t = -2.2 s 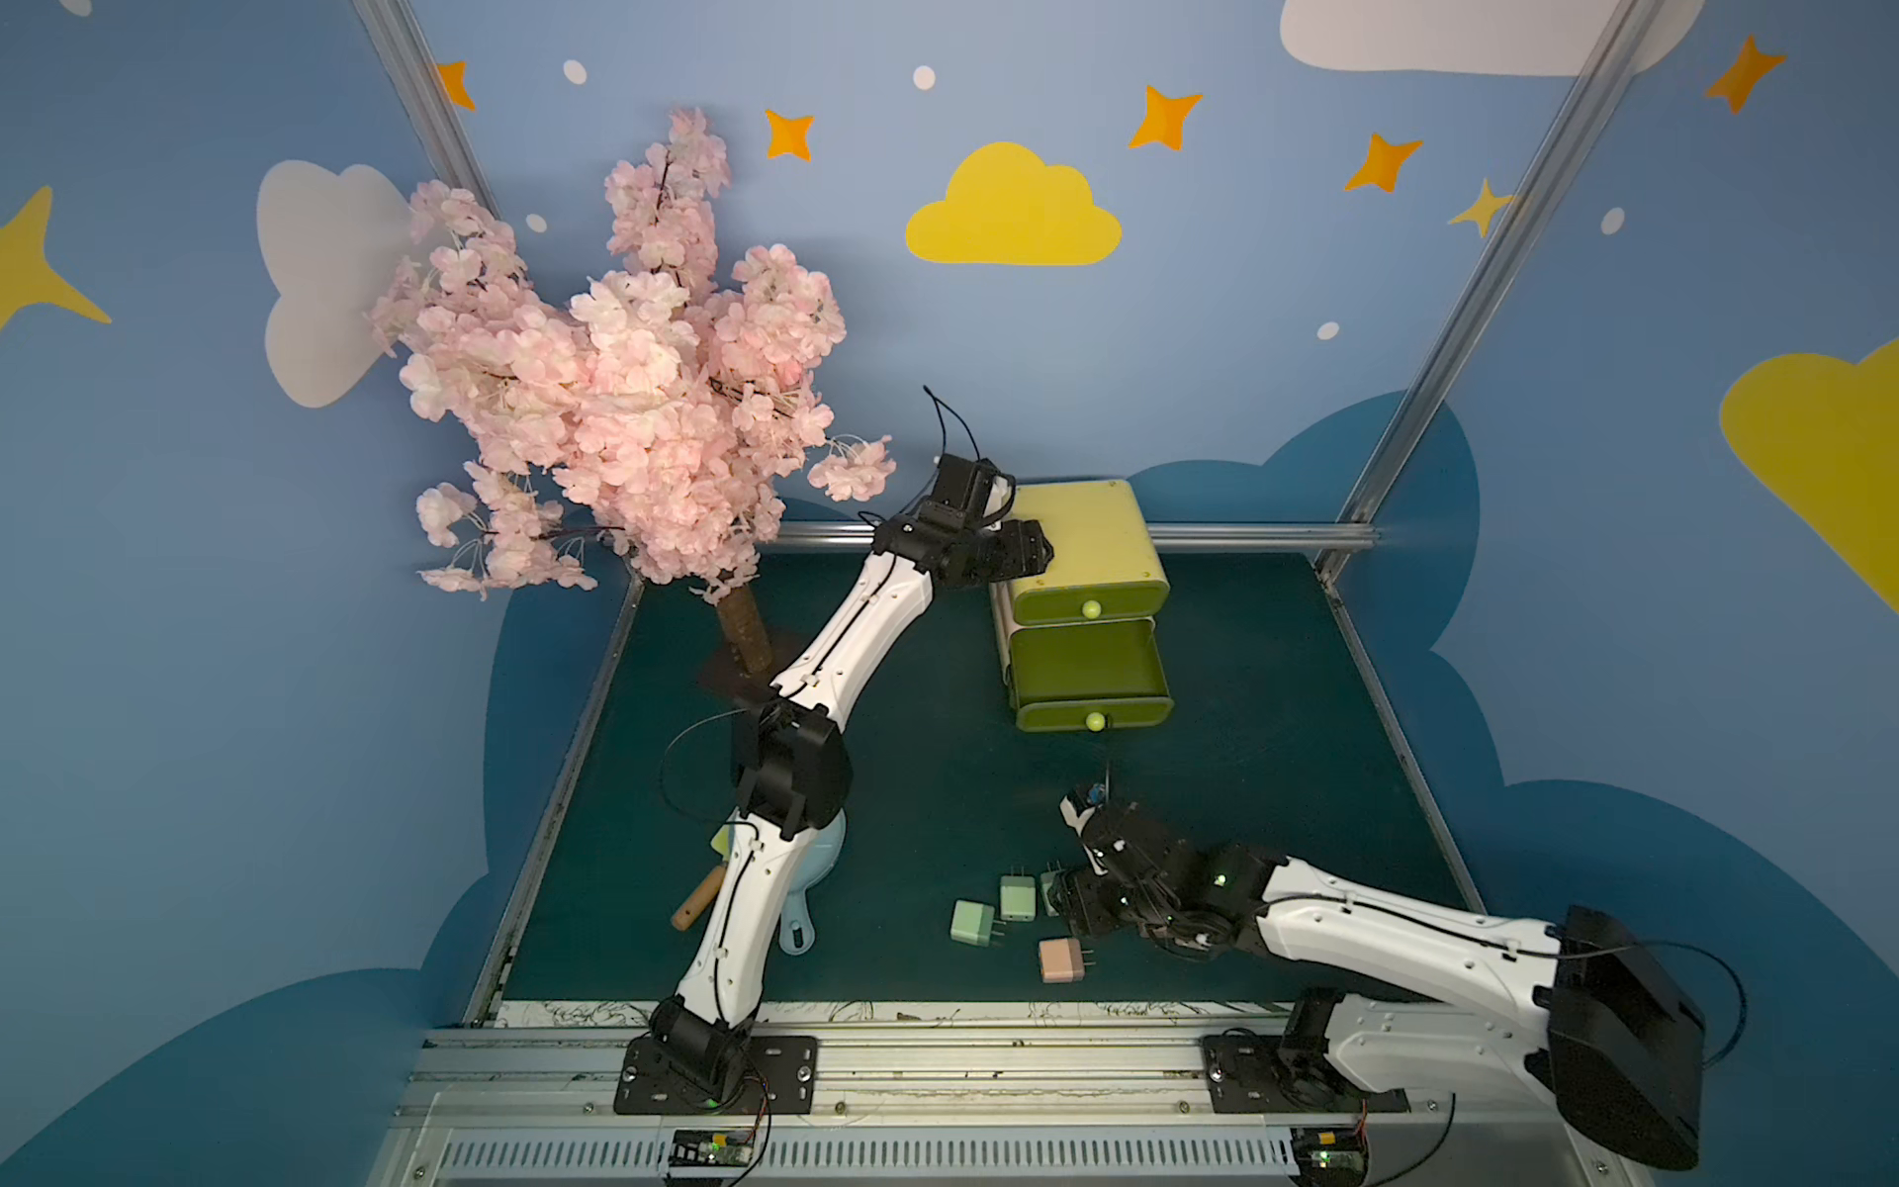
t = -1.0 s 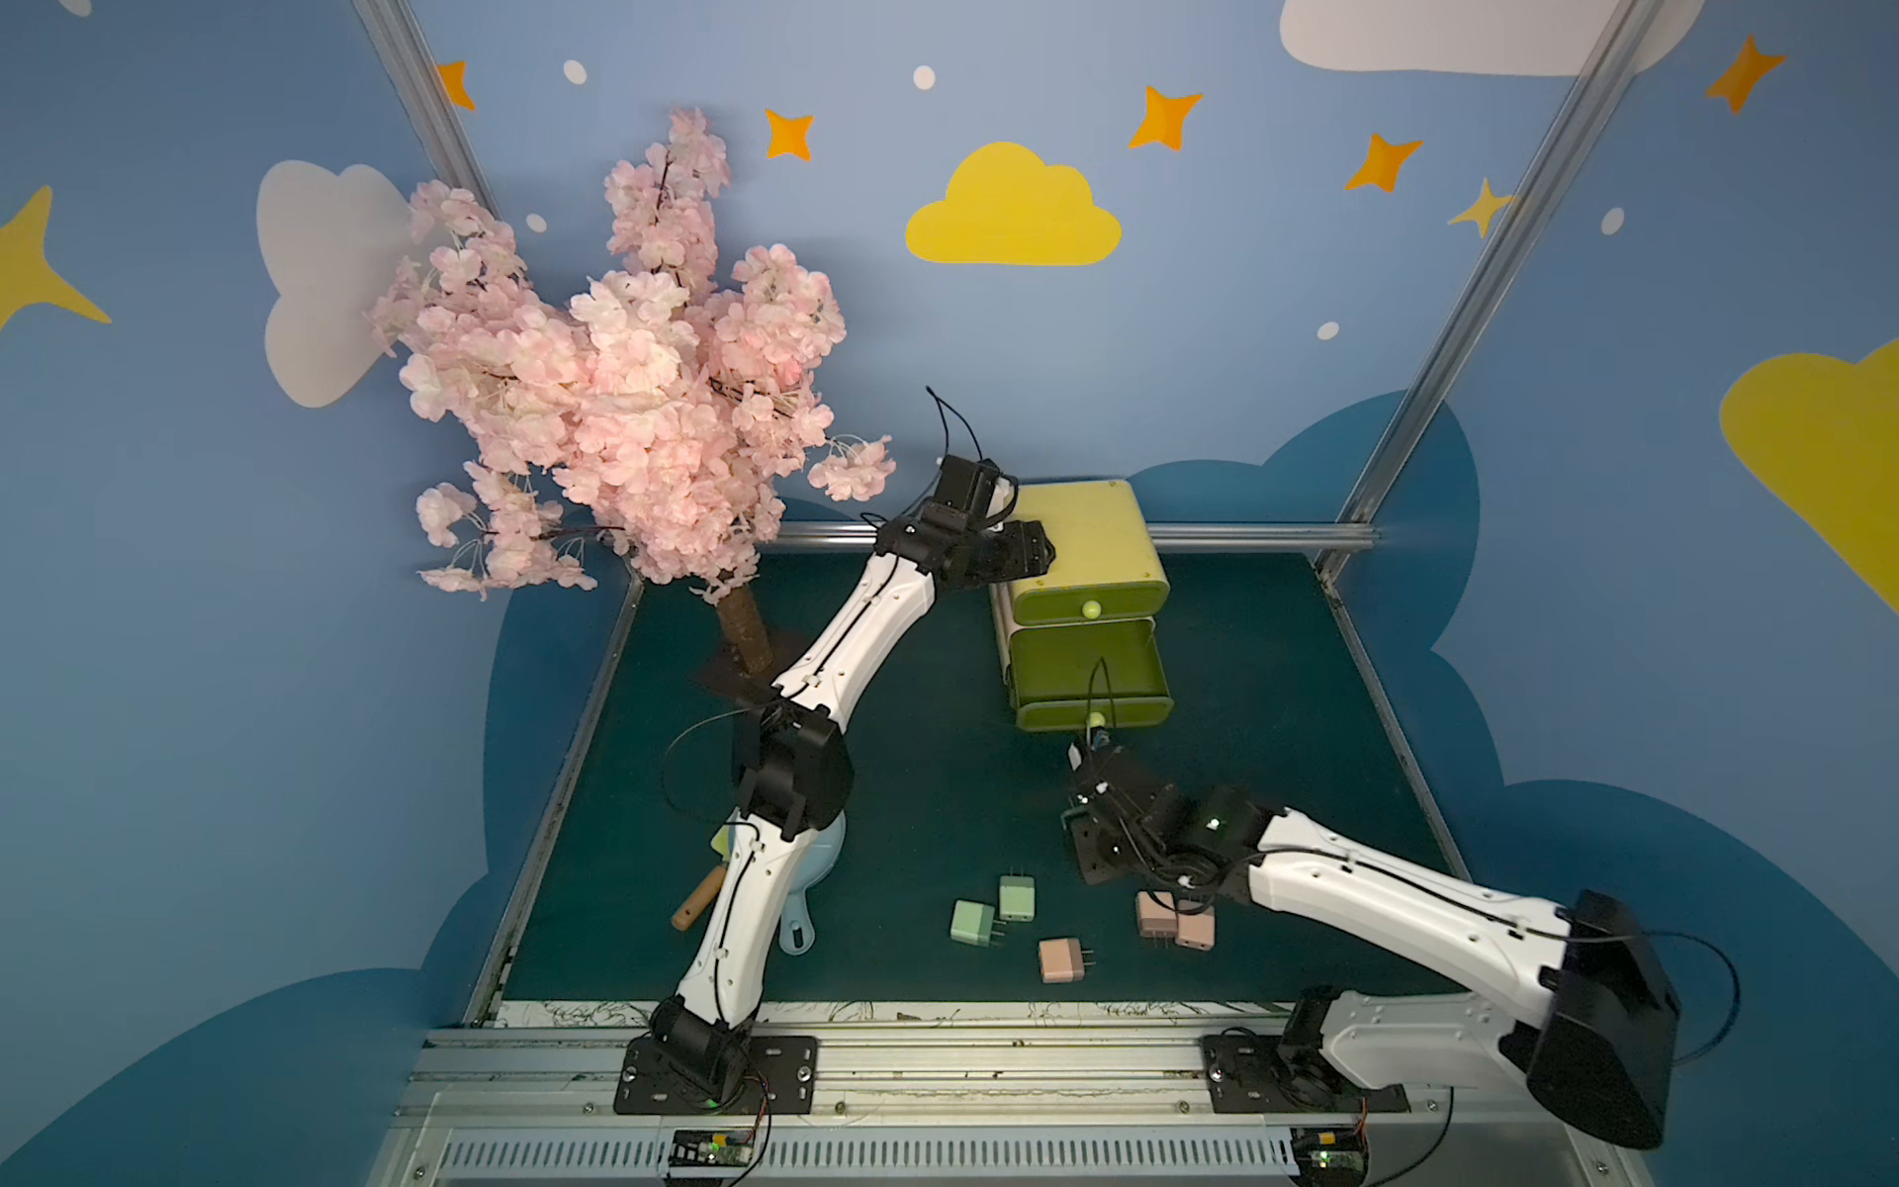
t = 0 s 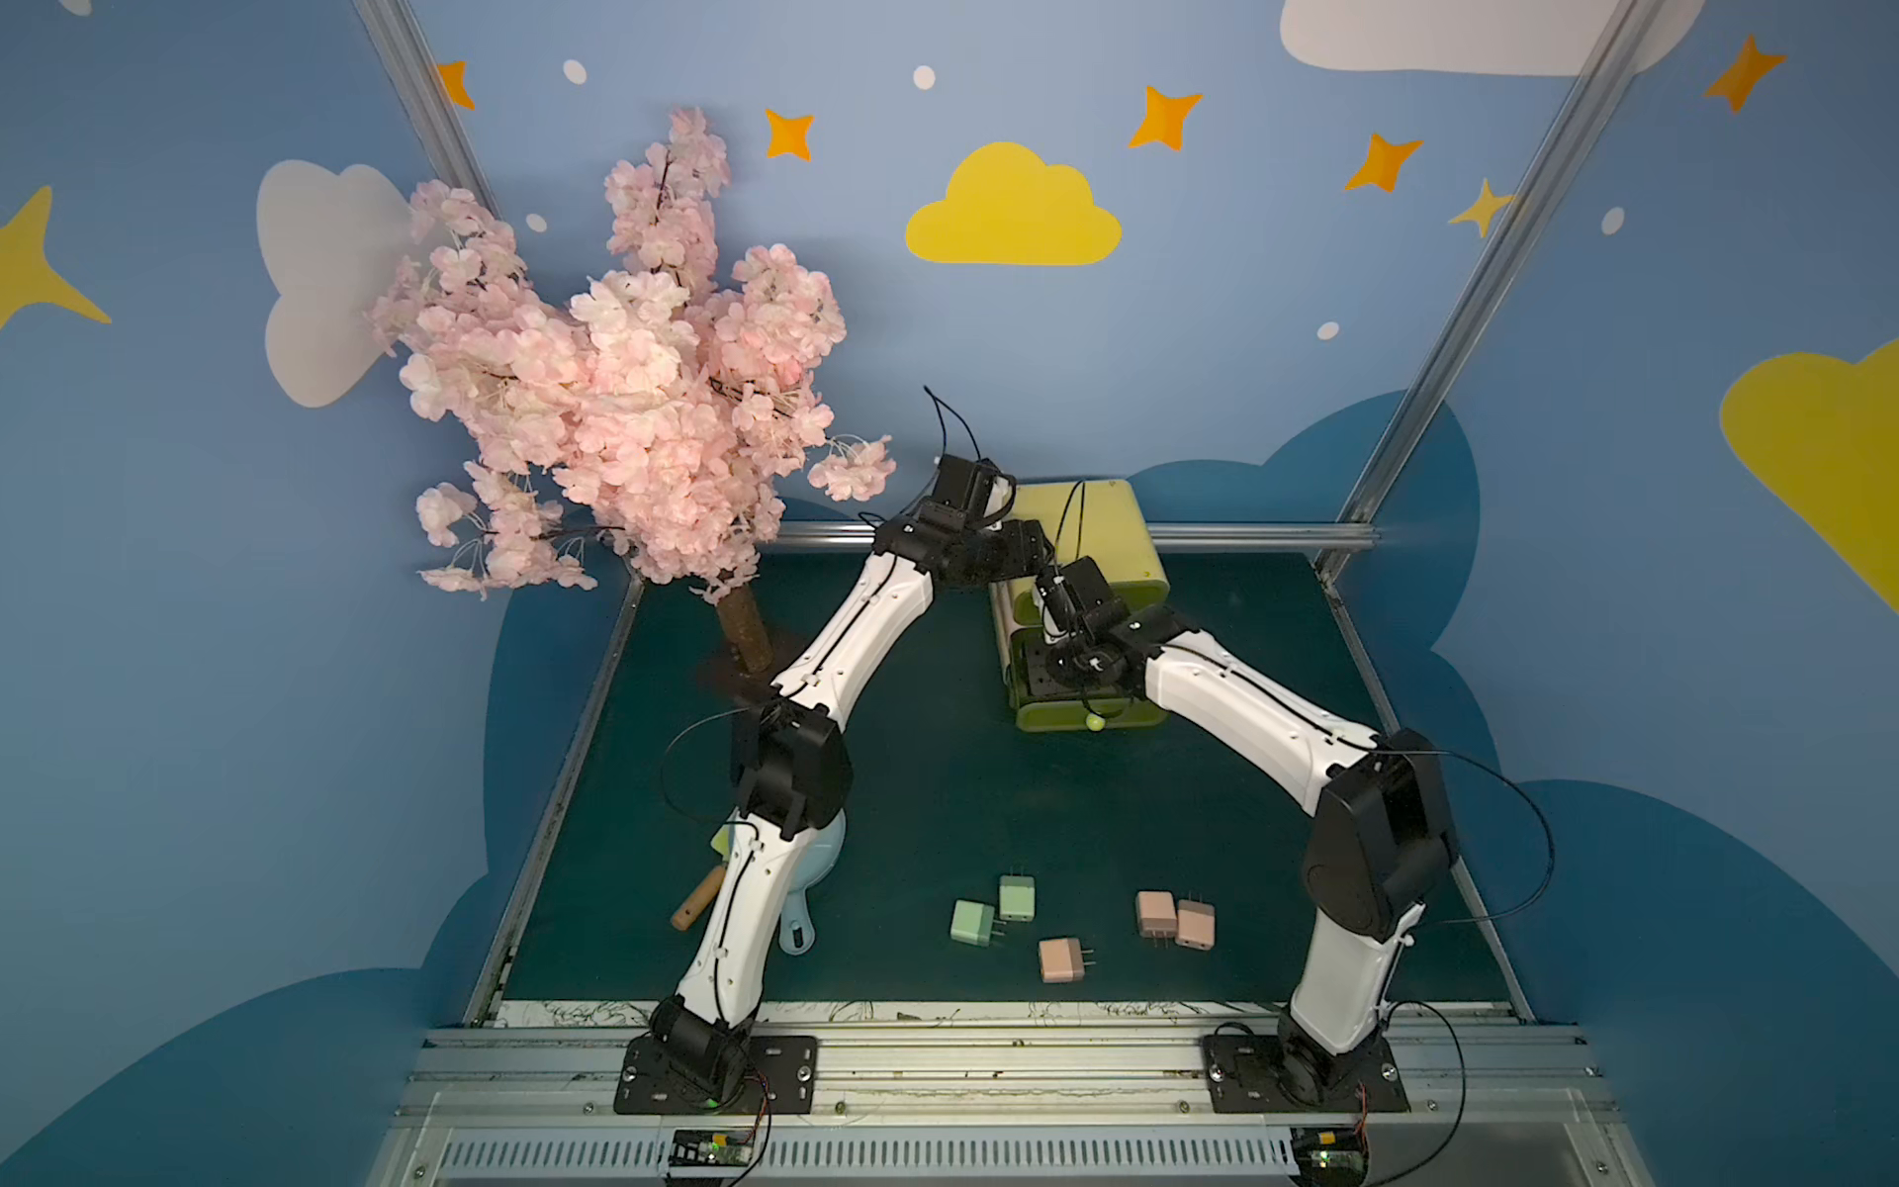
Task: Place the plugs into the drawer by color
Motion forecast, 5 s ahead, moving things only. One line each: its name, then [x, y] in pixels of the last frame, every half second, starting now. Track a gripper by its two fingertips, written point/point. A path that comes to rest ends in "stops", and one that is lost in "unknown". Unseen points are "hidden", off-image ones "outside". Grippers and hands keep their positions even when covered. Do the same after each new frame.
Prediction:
right gripper: [1041, 694]/[1039, 662] [1040, 701]/[1035, 663] [1042, 715]/[1031, 674] [1044, 815]/[1020, 776] [1039, 936]/[1008, 898] [1041, 911]/[1012, 872] [1037, 904]/[1008, 869] [1032, 896]/[1006, 867] [1079, 834]/[1063, 800] [1091, 726]/[1084, 691] [1084, 706]/[1078, 672]

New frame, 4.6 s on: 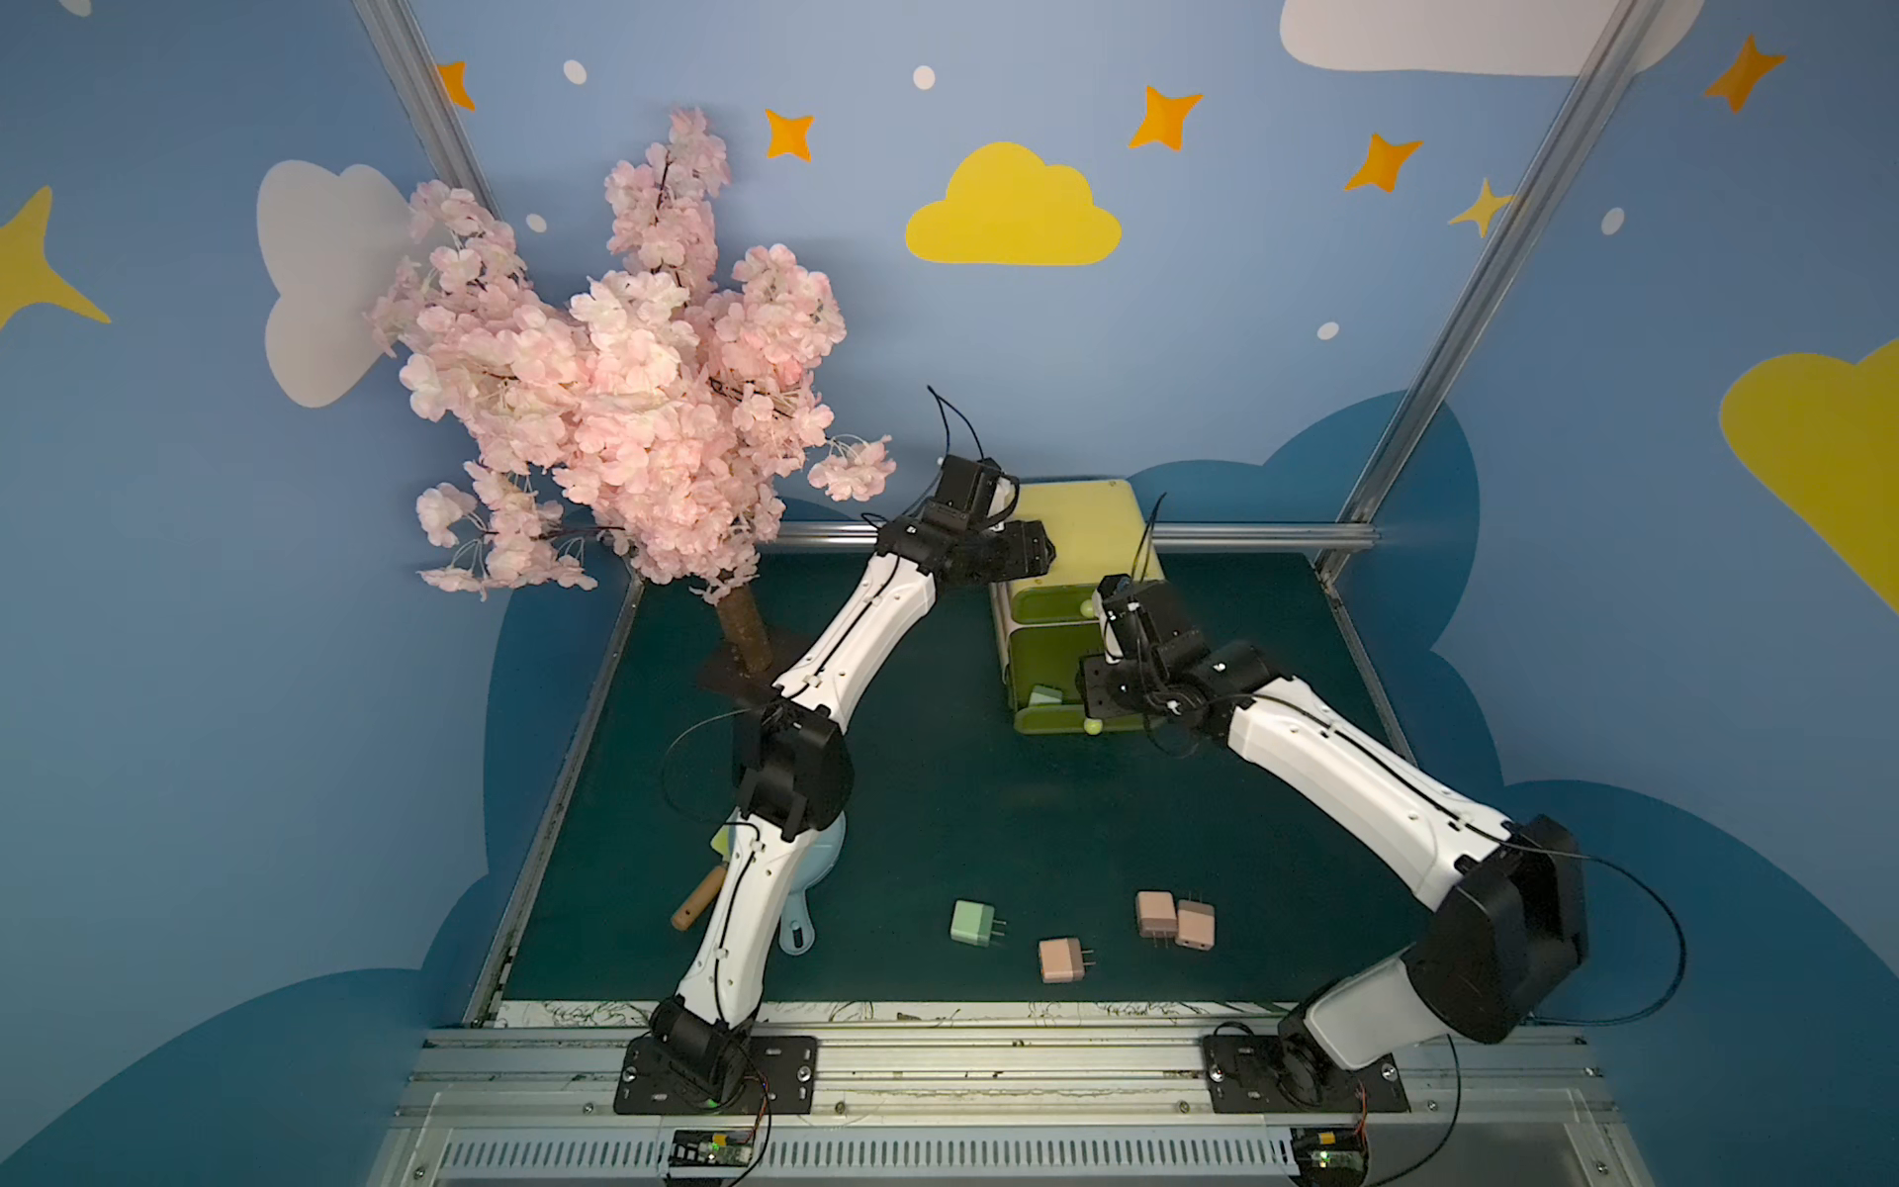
green plug: [973, 923] [973, 923] [973, 923] [973, 923] hidden hidden hidden hidden hidden [1116, 691] hidden
right gripper: [1089, 706]/[1083, 671] [1083, 706]/[1077, 673] [1075, 703]/[1069, 663] [1048, 836]/[1028, 798] [1011, 933]/[983, 902] [998, 921]/[974, 890] [1080, 805]/[1069, 772] [1142, 709]/[1142, 674] [1129, 696]/[1129, 660] [1129, 703]/[1129, 658] [1108, 714]/[1108, 681]

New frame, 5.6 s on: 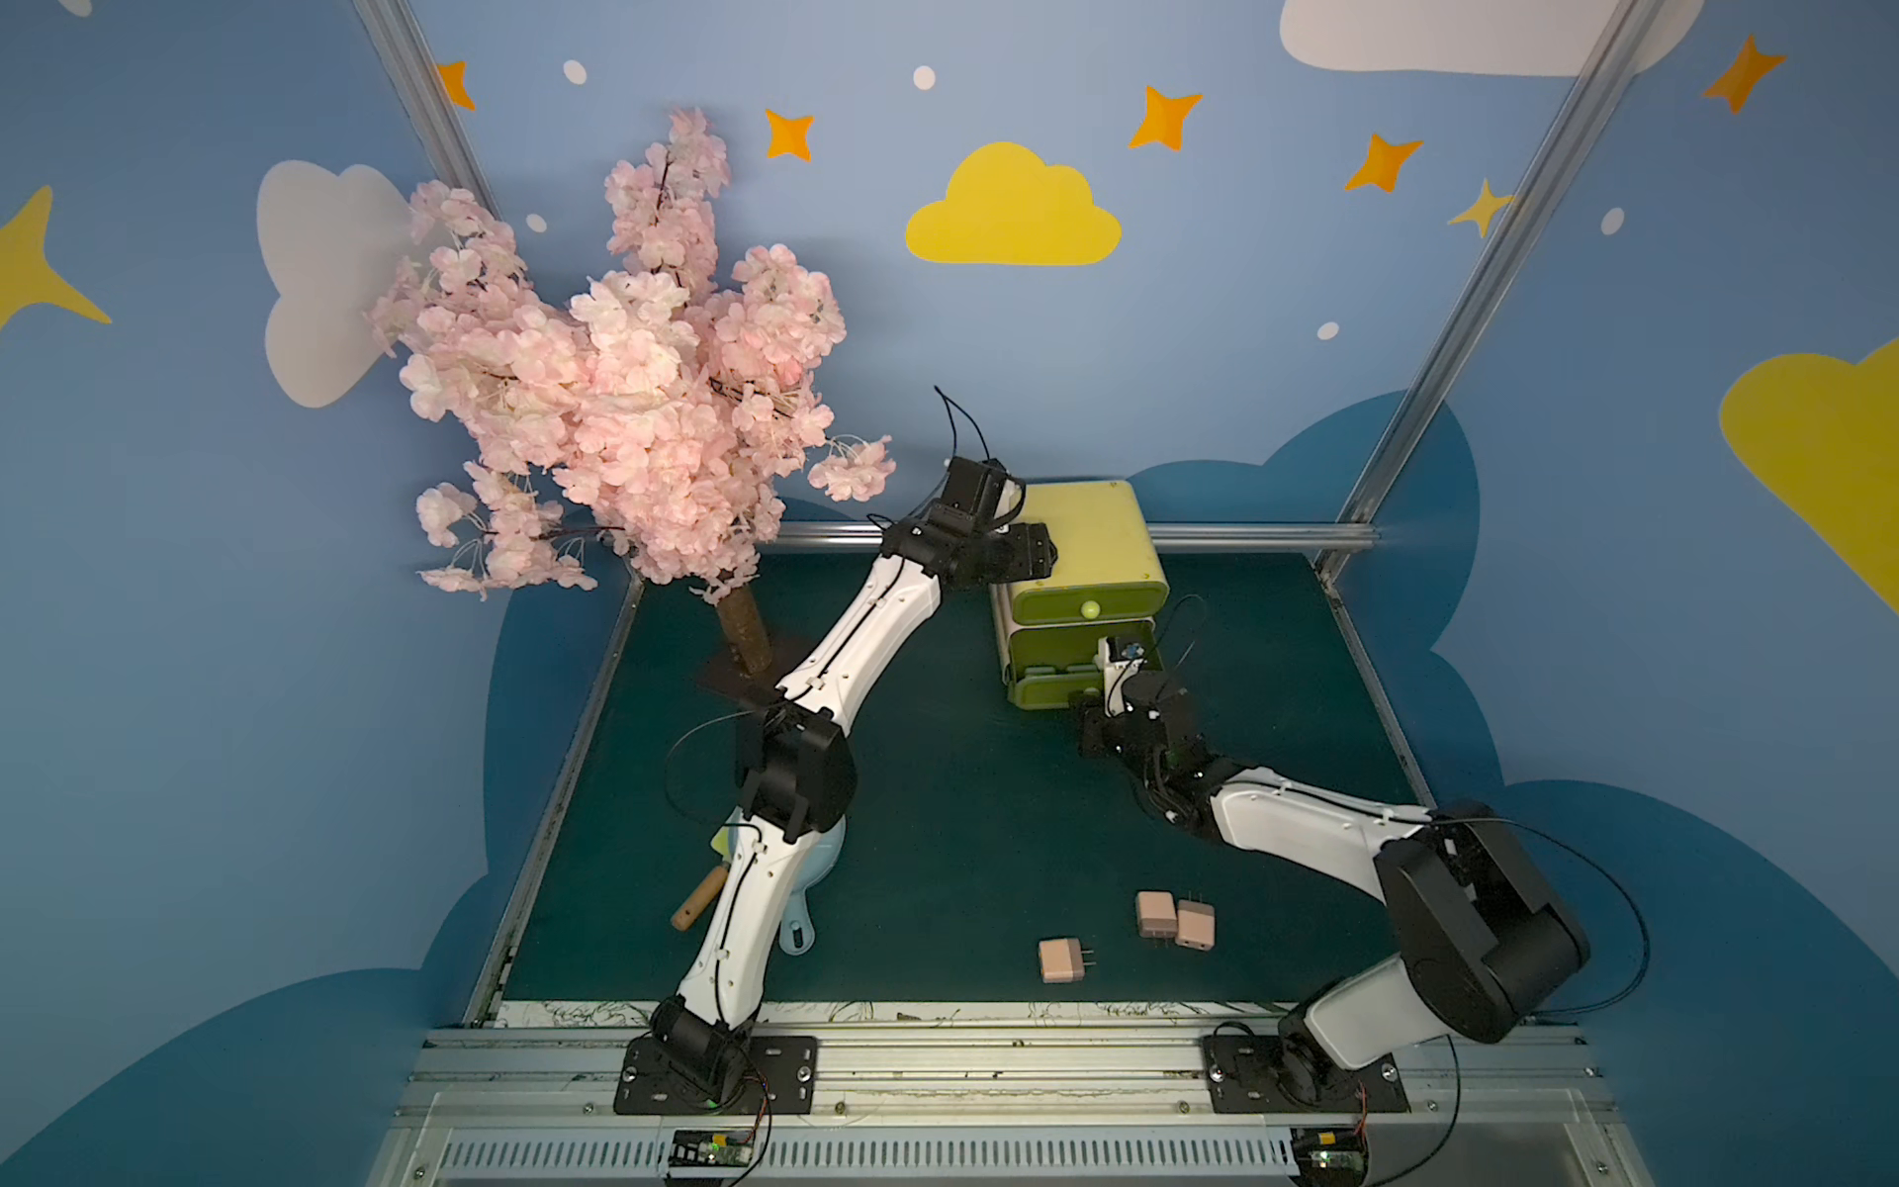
green drawer with knob: [1083, 659] [1080, 632] stops
right gripper: [1083, 727]/[1083, 709] [1068, 691]/[1071, 674] [1068, 674]/[1074, 659] [1110, 700]/[1119, 683] [1089, 691]/[1104, 671] [1068, 680]/[1083, 668] [1073, 685]/[1085, 672] [1091, 704]/[1106, 687] [1085, 696]/[1099, 678] [1078, 688]/[1093, 671] [1071, 680]/[1086, 664]

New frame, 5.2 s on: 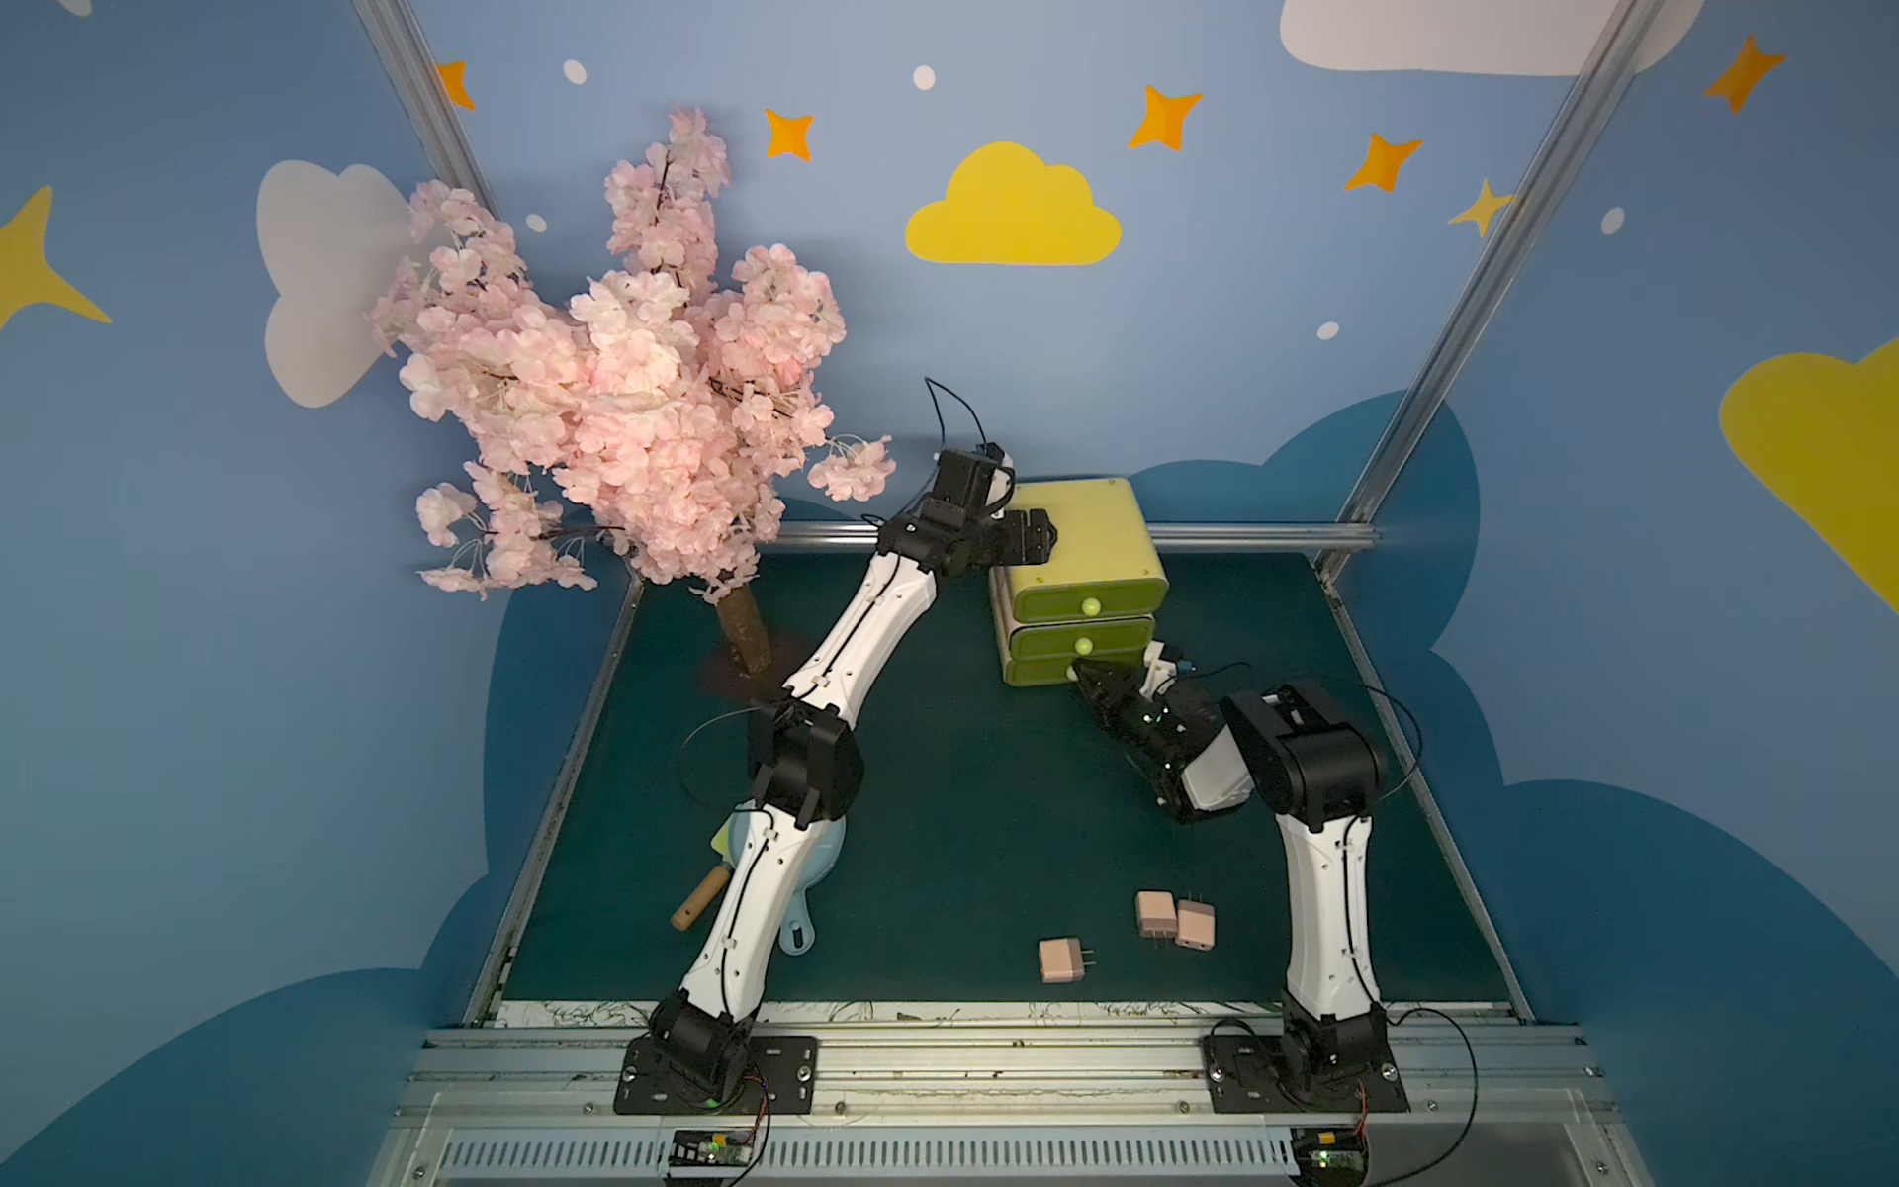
right gripper: [1068, 677]/[1083, 662] [1068, 676]/[1082, 662] [1069, 674]/[1080, 665] [1077, 688]/[1087, 678] [1098, 719]/[1110, 702] [1110, 716]/[1121, 699] [1107, 669]/[1116, 655] [1096, 669]/[1106, 655] [1087, 694]/[1100, 676] [1077, 681]/[1092, 665] [1068, 673]/[1083, 662]

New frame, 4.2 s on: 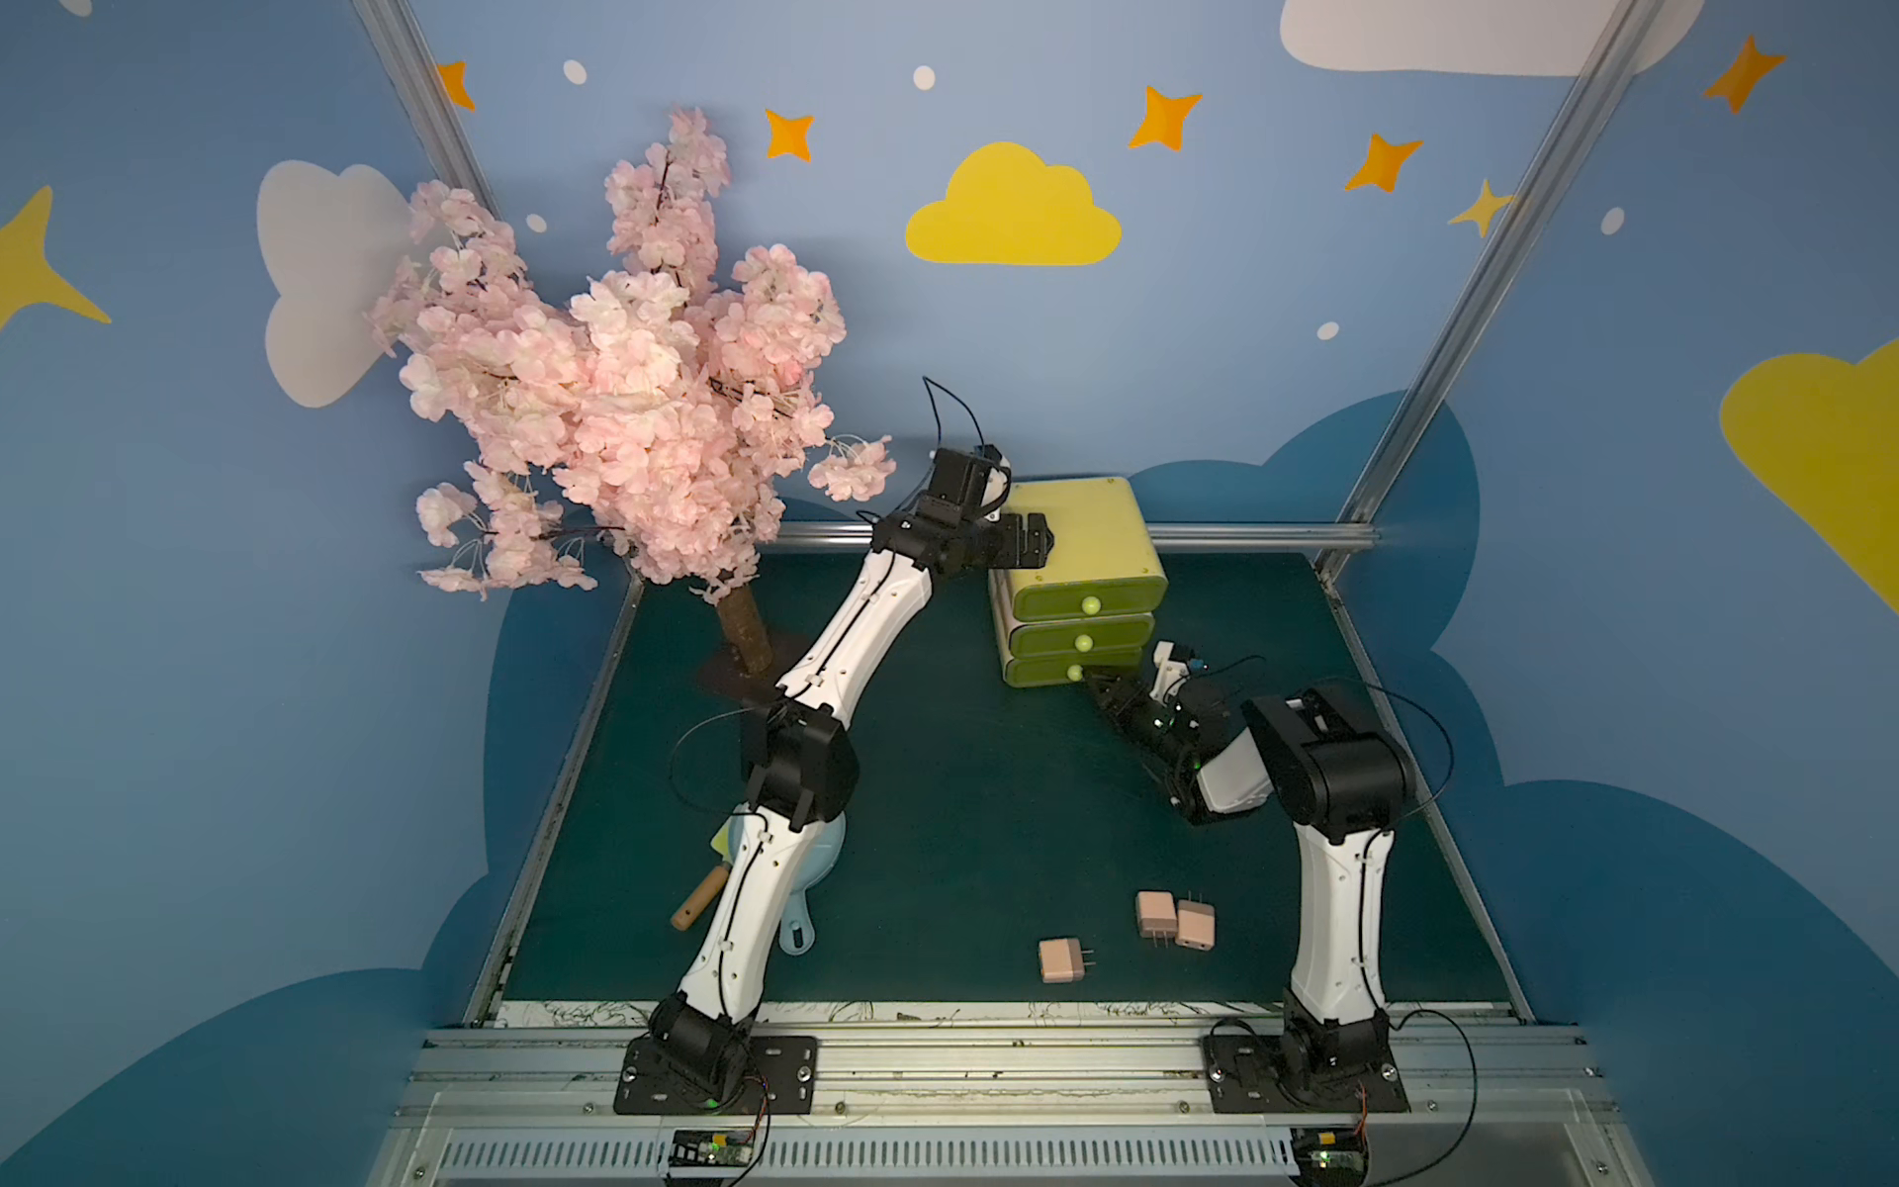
right gripper: [1083, 685]/[1098, 668] [1073, 678]/[1088, 664] [1068, 672]/[1082, 662] [1073, 680]/[1085, 671] [1091, 692]/[1102, 682] [1114, 699]/[1123, 685] [1102, 648]/[1111, 636] [1090, 647]/[1095, 635] [1081, 685]/[1080, 671] [1066, 713]/[1063, 699] [1071, 716]/[1068, 701]

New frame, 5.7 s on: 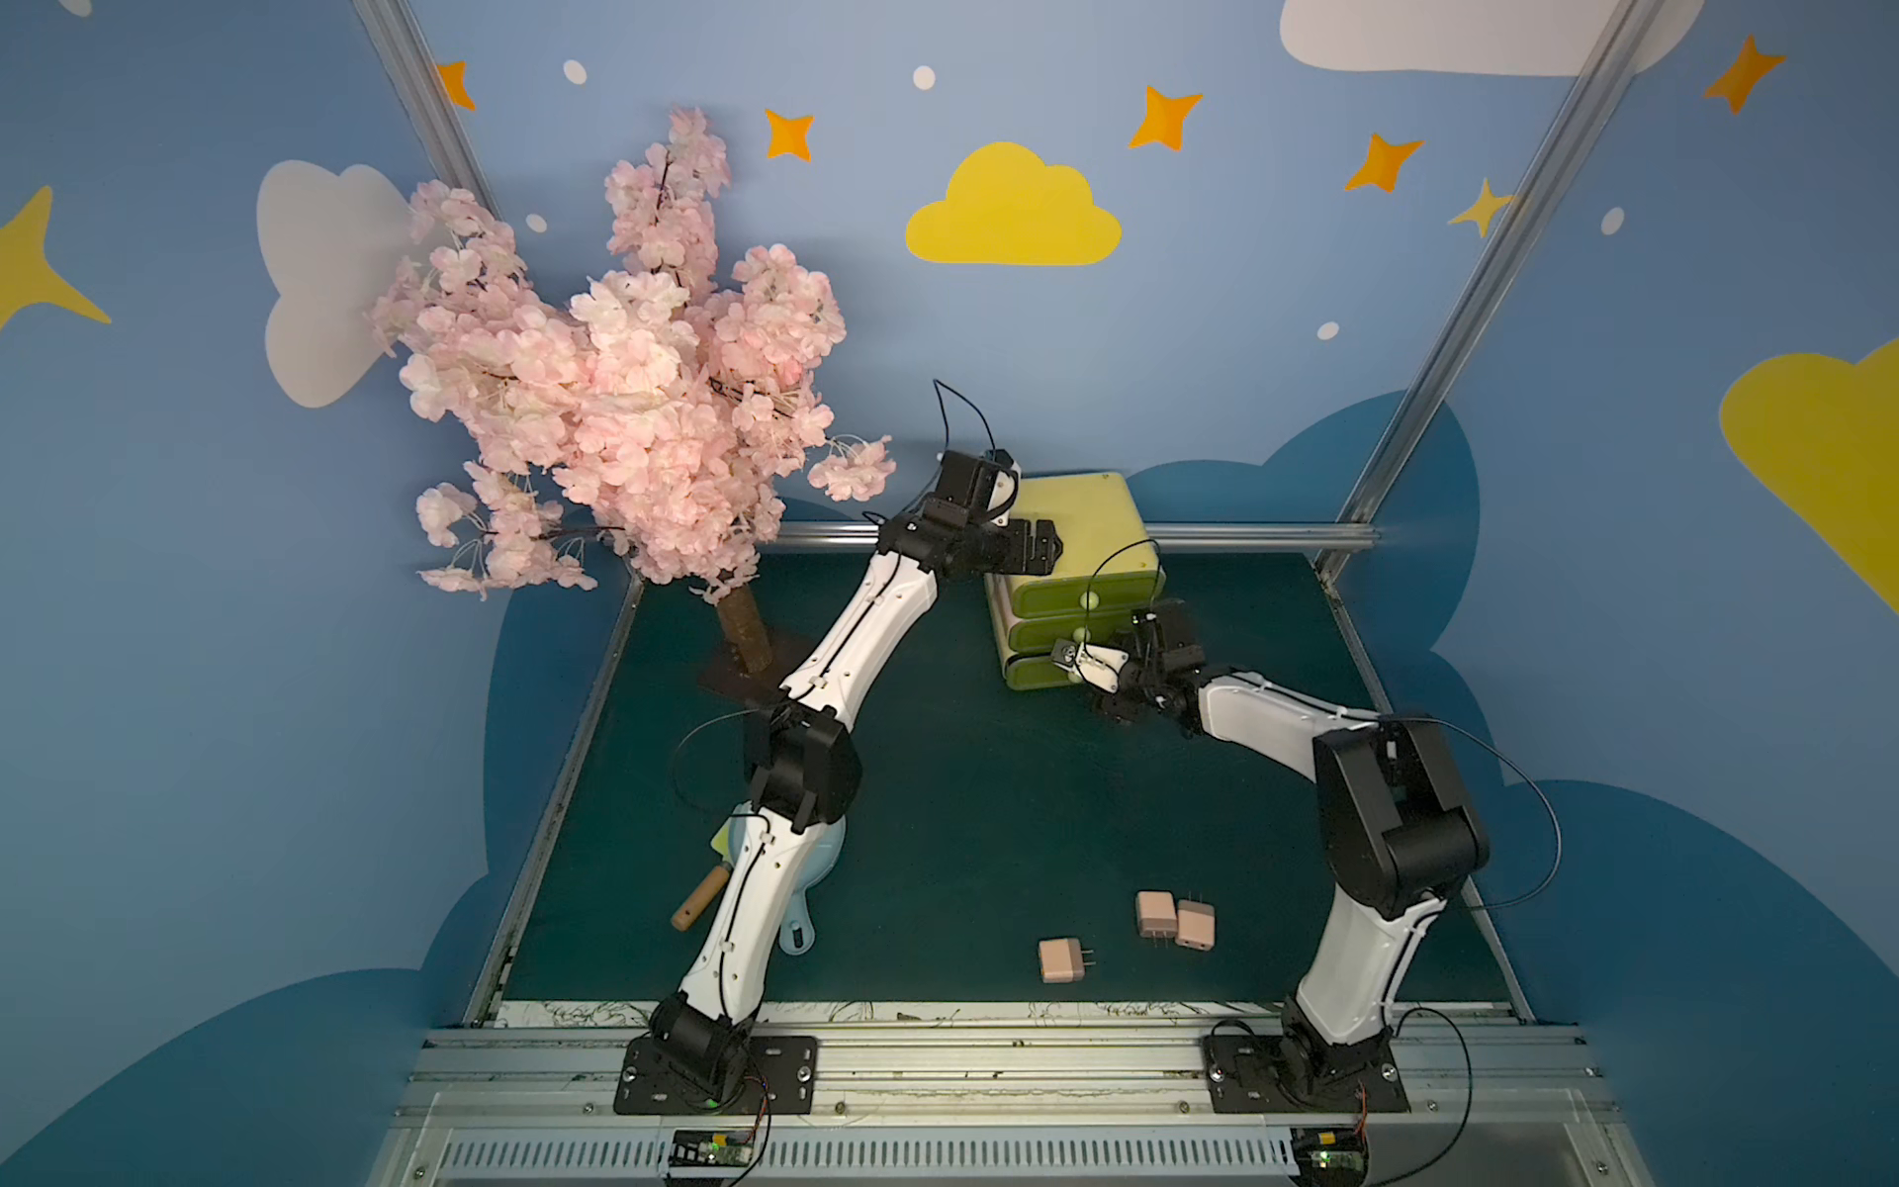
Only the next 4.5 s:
right gripper: [1098, 712]/[1095, 697] [1093, 750]/[1088, 735] [1105, 749]/[1103, 732] [1105, 740]/[1114, 721] [1087, 712]/[1102, 694] [1073, 687]/[1088, 670] [1068, 679]/[1083, 665] [1068, 674]/[1080, 665] [1069, 677]/[1081, 668] [1079, 702]/[1091, 693]

